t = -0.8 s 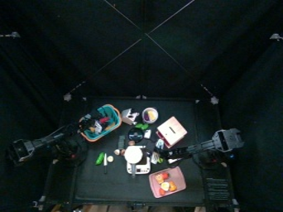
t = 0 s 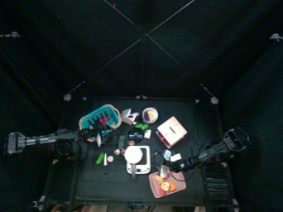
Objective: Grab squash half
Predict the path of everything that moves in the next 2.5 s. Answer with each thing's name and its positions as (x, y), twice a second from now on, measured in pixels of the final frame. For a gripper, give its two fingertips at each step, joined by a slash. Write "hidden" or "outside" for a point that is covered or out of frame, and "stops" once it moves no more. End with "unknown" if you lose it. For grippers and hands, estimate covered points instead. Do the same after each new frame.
left gripper: (100, 146)/(99, 140) (103, 153)/(102, 147) (106, 160)/(106, 154) (107, 164)/(107, 158) stops
right gripper: (161, 176)/(166, 156) (163, 181)/(170, 165) (165, 187)/(174, 174) (167, 190)/(176, 179) (167, 190)/(175, 180) (167, 190)/(174, 180)

